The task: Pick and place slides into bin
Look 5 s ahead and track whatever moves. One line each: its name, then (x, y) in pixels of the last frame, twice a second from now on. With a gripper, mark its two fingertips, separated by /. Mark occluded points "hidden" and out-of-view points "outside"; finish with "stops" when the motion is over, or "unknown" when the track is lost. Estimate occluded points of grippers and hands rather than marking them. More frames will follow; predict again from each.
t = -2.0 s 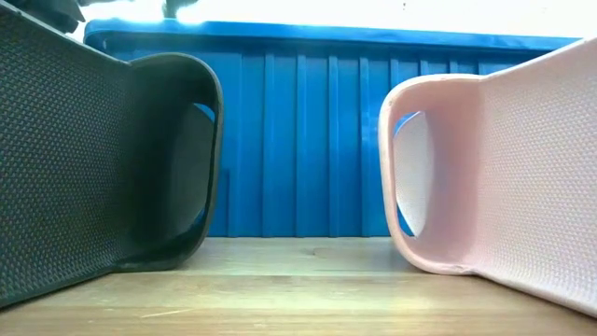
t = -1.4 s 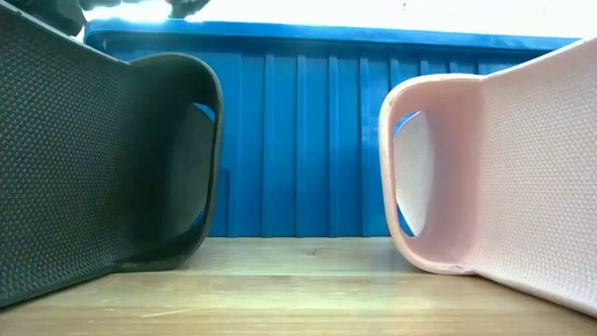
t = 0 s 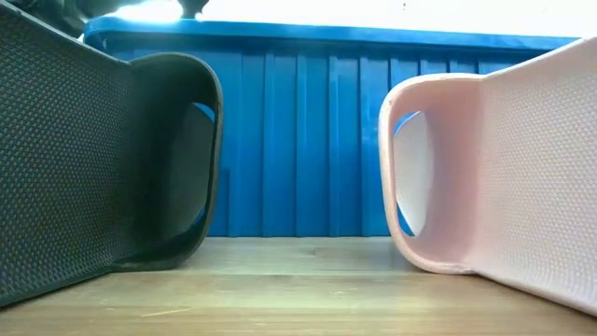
pink slide sandal: (504, 174) (504, 174) (504, 174) (511, 174) (525, 190) hidden hidden (330, 4) (343, 8) hidden hidden
right gripper: outside (358, 39)/(369, 39) (362, 92)/(415, 93) (375, 147)/(434, 169) (445, 182)/(475, 203) outside outside outside outside outside outside

